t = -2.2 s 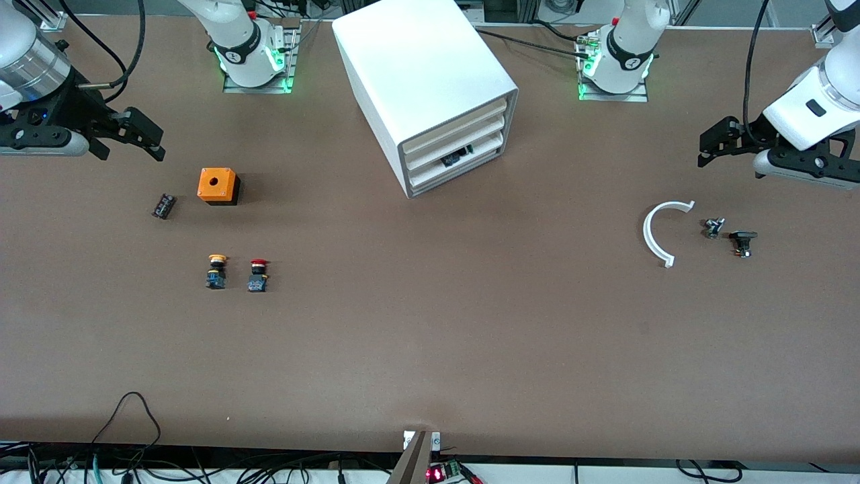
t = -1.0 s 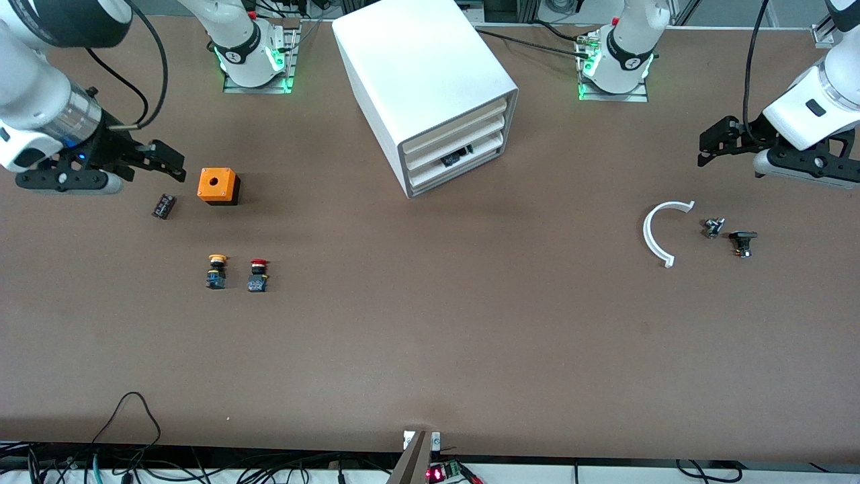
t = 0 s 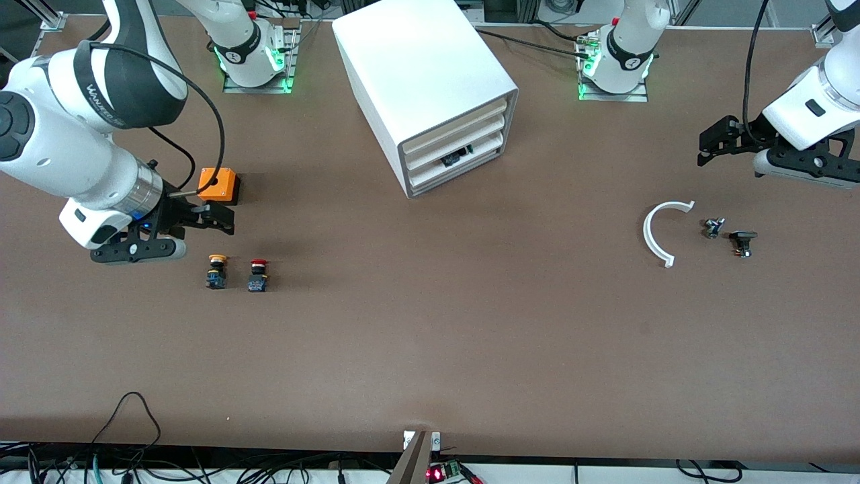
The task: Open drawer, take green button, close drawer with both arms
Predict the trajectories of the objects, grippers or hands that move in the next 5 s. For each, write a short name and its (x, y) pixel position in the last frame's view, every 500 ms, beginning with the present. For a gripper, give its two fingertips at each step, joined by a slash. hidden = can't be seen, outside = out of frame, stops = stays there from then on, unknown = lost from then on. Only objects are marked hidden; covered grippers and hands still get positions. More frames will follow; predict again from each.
robot's left gripper: (700, 162)/(752, 173) (700, 162)/(752, 173) (700, 162)/(752, 172) (674, 139)/(719, 152) (619, 129)/(651, 150) (570, 151)/(581, 179) (524, 170)/(528, 196) (499, 152)/(502, 174) (484, 148)/(487, 163) (478, 146)/(479, 149) (484, 159)/(485, 163)
robot's right gripper: (184, 235)/(230, 231) (198, 246)/(245, 241) (220, 245)/(267, 245) (268, 230)/(313, 237) (300, 218)/(339, 237) (328, 218)/(360, 243) (334, 220)/(363, 247) (335, 220)/(363, 247) (336, 219)/(364, 247) (353, 217)/(380, 246) (403, 198)/(431, 226)

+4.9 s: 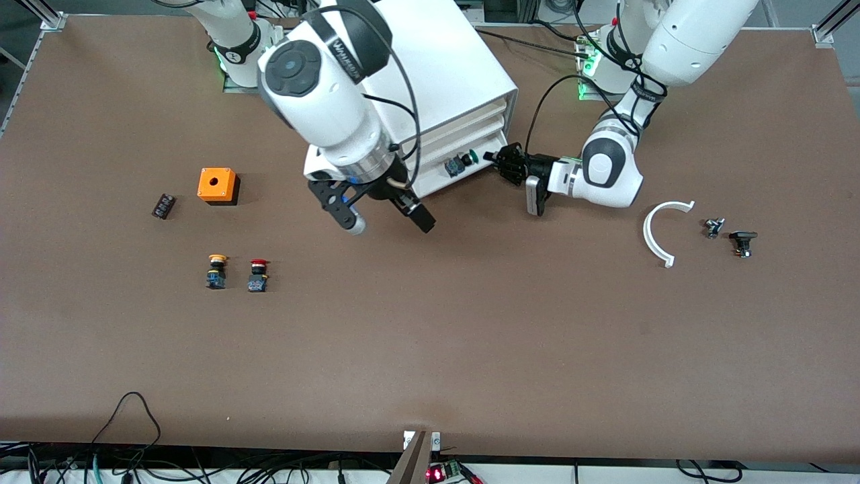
green push button: (461, 163) (474, 189) (479, 198) (480, 199) (480, 199) (480, 199) (482, 199) (487, 198) (485, 205) (434, 224) (357, 247)
white drawer: (437, 133) (451, 156) (457, 166) stops
robot's left gripper: (483, 156)/(483, 159) (497, 186)/(498, 189) (502, 197)/(504, 206) (520, 194)/(528, 216) (558, 178)/(576, 198) (594, 174)/(627, 190) (636, 177)/(680, 191) (655, 179)/(702, 192) (646, 198)/(695, 204) (607, 242)/(651, 239) (536, 249)/(574, 239)
robot's right gripper: (399, 200)/(427, 228) (432, 189)/(463, 214) (443, 187)/(476, 208) (455, 191)/(486, 209) (460, 194)/(486, 217) (457, 195)/(480, 218) (461, 198)/(479, 216) (470, 203)/(481, 213) (472, 209)/(483, 220) (428, 226)/(444, 234) (338, 260)/(356, 264)

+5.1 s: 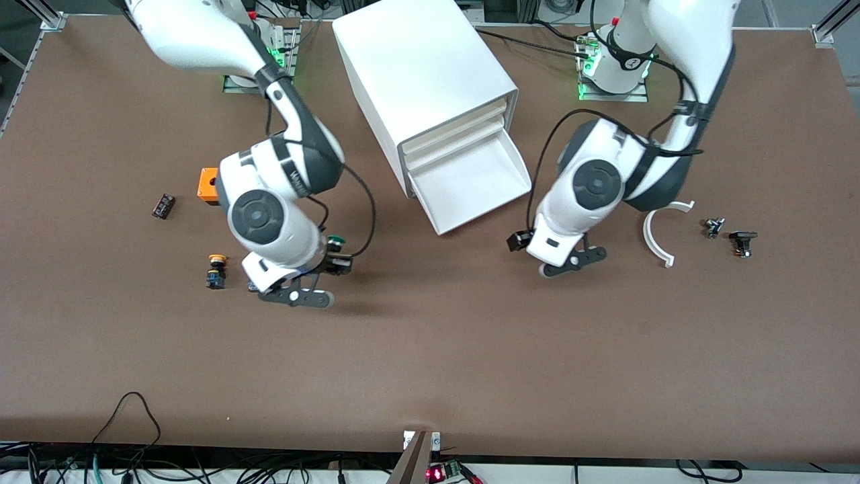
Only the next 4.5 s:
green push button: (333, 254) (292, 272) stops
white drawer: (458, 168) (458, 168) (447, 150) (435, 131) stops
robot's left gripper: (518, 246)/(554, 234) (490, 237)/(521, 225) (467, 212)/(498, 201) (446, 178)/(477, 170) (445, 173)/(476, 163) (485, 187)/(523, 178) (553, 213)/(598, 215) (587, 217)/(634, 226) (642, 215)/(693, 230) (692, 187)/(744, 201)
robot's right gripper: (318, 269)/(336, 271) (279, 290)/(296, 289) (284, 288)/(299, 287) (268, 291)/(303, 288) (224, 307)/(264, 304) (170, 276)/(217, 274) (126, 234)/(179, 231) (118, 194)/(172, 193) (108, 184)/(159, 186) (109, 176)/(160, 177)

